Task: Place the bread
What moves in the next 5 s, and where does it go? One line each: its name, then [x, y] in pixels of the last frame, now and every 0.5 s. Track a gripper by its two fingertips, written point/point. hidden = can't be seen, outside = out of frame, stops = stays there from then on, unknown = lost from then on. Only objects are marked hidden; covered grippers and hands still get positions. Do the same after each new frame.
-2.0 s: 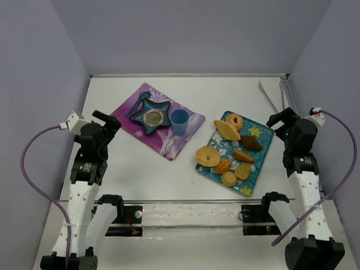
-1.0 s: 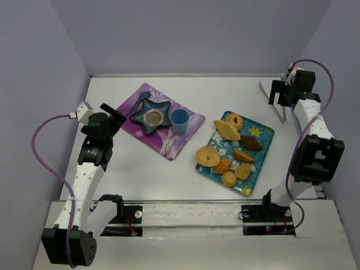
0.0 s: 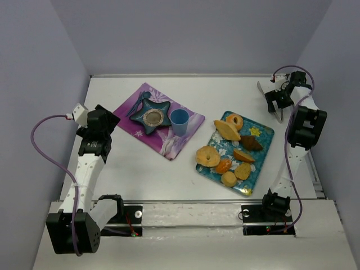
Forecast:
metal tongs: [273, 101] [272, 100] [271, 97] [279, 81] [270, 114] [267, 134] [252, 144] [244, 151] [241, 155] [239, 165] [238, 166]
robot's left gripper: [98, 131]/[111, 116] [96, 133]/[108, 117] [95, 130]/[107, 114] [100, 125]/[112, 111] [105, 125]/[117, 111] [107, 126]/[120, 113] [109, 126]/[121, 113] stops
robot's right gripper: [270, 112]/[284, 106] [269, 109]/[279, 106] [269, 105]/[272, 104] [273, 91]/[277, 92] [267, 118]/[274, 121] [268, 138]/[276, 141] [250, 149]/[259, 151] [241, 156]/[249, 158] [241, 159]/[250, 163] [238, 169]/[247, 173] [236, 169]/[245, 174]

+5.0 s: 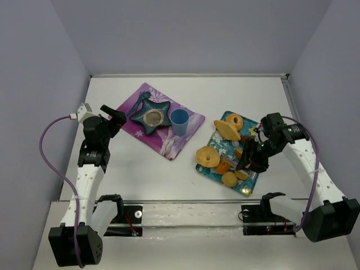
metal tongs: [238, 166] [237, 166] [241, 155] [243, 135] [226, 115] [178, 98] [168, 108] [184, 90] [231, 66] [264, 89] [266, 98]
small orange bread roll: [223, 167] [223, 165] [227, 158] [228, 135] [208, 112] [160, 97] [155, 109] [153, 112] stops
large tan bagel: [208, 156] [208, 156] [210, 154] [214, 158] stops
robot's right gripper: [236, 169]/[245, 174] [236, 170]/[243, 173] [241, 155]/[248, 158] [249, 142]/[256, 144] [235, 118]/[240, 119] [178, 104]/[183, 102] [168, 114]/[174, 111] [167, 108]/[174, 104] [229, 73]/[236, 73] [265, 96]/[273, 95] [266, 104]/[279, 103]

